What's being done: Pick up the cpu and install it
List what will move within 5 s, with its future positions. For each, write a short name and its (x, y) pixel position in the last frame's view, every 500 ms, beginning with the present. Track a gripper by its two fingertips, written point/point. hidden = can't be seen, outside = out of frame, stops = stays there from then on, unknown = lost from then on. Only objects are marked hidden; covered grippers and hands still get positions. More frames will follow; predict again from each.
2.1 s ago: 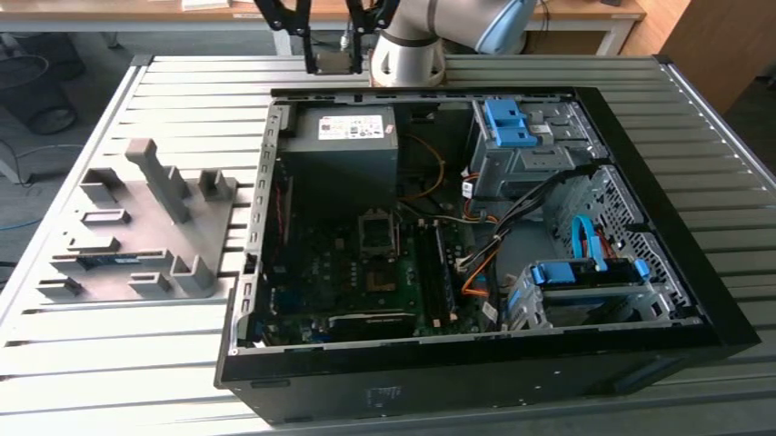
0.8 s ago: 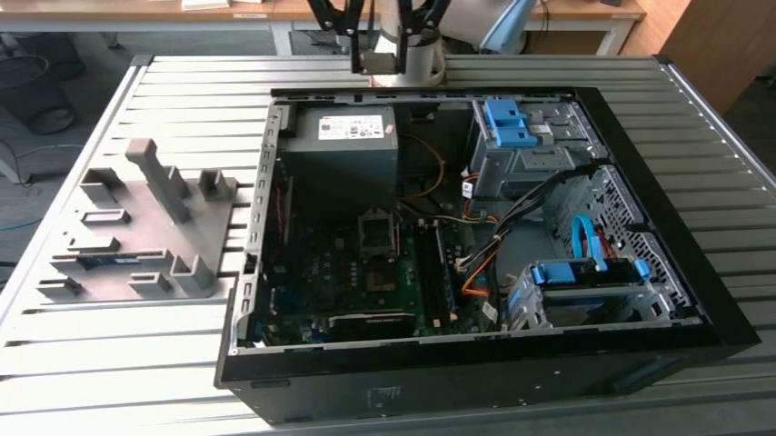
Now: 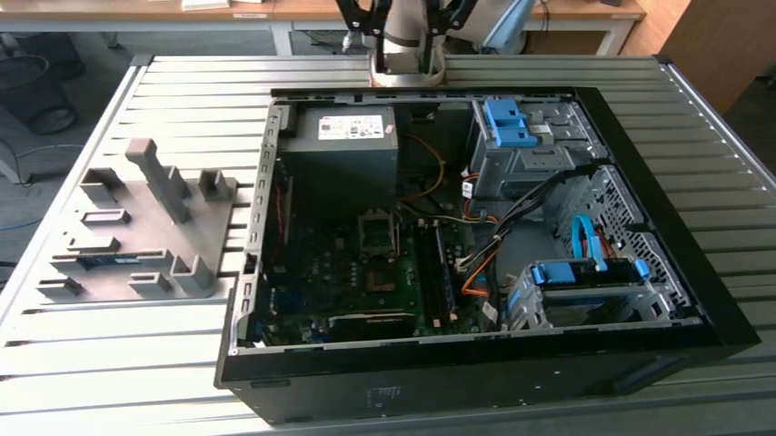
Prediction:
square silver CPU: (401, 63) (416, 63) (431, 63) (447, 63) (462, 63) (463, 64) (459, 65) (456, 73) (453, 84) (450, 94) (448, 101)
gripper: (419, 70)/(381, 72) (433, 70)/(395, 71) (447, 70)/(409, 71) (462, 69)/(425, 71) (477, 69)/(441, 71) (480, 69)/(443, 71) (476, 71)/(440, 72) (470, 80)/(433, 81) (467, 90)/(431, 92) (466, 99)/(430, 101) (465, 107)/(429, 108)

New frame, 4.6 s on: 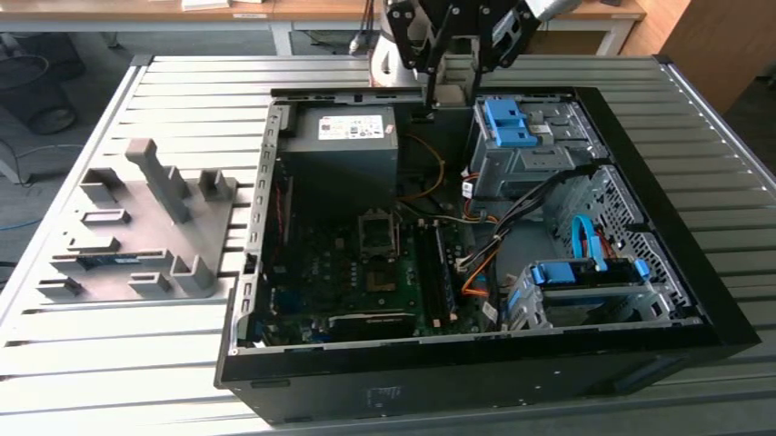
square silver CPU: (450, 96) (448, 103) (447, 109) (446, 115) (445, 123) (444, 131) (444, 139) (444, 146) (442, 156) (439, 166) (432, 180)
gripper: (465, 101)/(430, 103) (464, 109)/(429, 110) (463, 116)/(429, 118) (462, 123)/(428, 124) (461, 129)/(428, 131) (460, 136)/(427, 138) (460, 142)/(427, 144) (459, 150)/(426, 152) (459, 159)/(426, 161) (455, 170)/(423, 173) (449, 184)/(416, 186)

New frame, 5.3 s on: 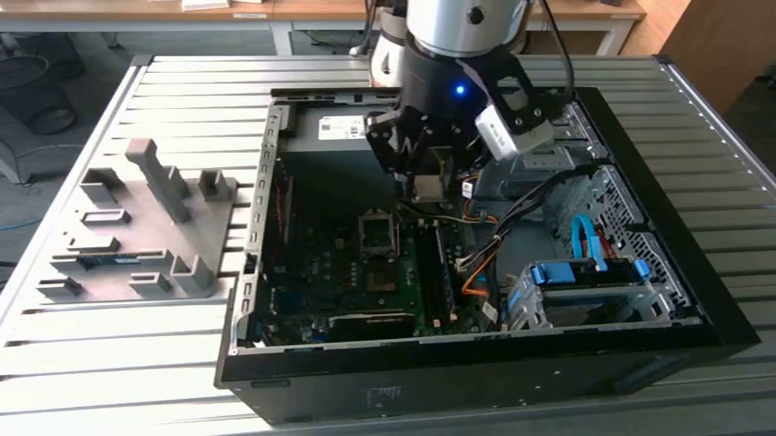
square silver CPU: (428, 188) (427, 194) (425, 201) (423, 207) (422, 213) (422, 219) (422, 223) (421, 228) (420, 232) (418, 236) (405, 236)
gripper: (446, 192)/(412, 194) (443, 200)/(410, 202) (441, 206)/(409, 209) (441, 212)/(408, 214) (440, 218)/(408, 220) (439, 223)/(408, 225) (438, 227)/(408, 230) (438, 232)/(407, 234) (437, 236)/(407, 238) (435, 239)/(406, 242) (422, 241)/(392, 243)

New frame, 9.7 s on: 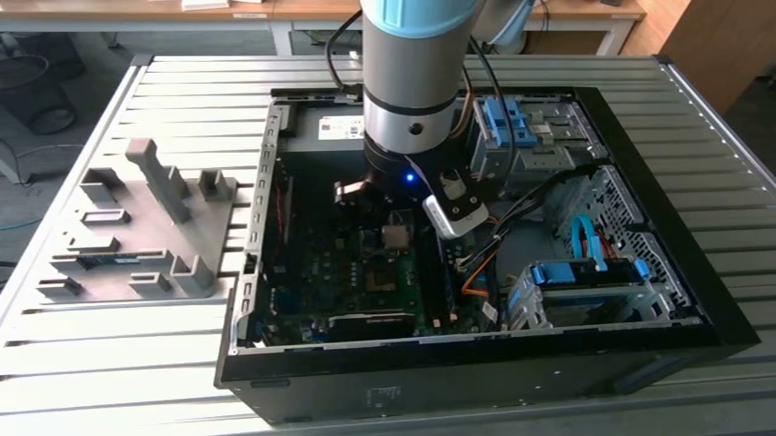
square silver CPU: (395, 237) (394, 238) (393, 240) (392, 243) (392, 245) (392, 246) (392, 248) (392, 249) stops
gripper: (413, 240)/(383, 243) (413, 241)/(383, 244) (411, 244)/(381, 247) (410, 248)/(380, 250) (410, 249)/(380, 252) (410, 251)/(380, 254) (410, 252)/(380, 255) (410, 253)/(380, 256) stops

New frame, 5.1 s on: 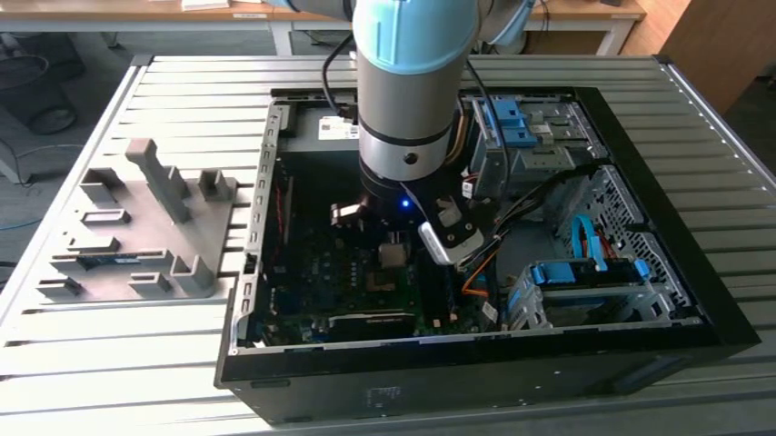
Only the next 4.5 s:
gripper: (410, 259)/(381, 262) (410, 260)/(381, 262) (410, 260)/(381, 263) (410, 261)/(381, 263) (410, 261)/(381, 264) (410, 262)/(381, 265) (409, 264)/(380, 267) (403, 267)/(374, 269) stops

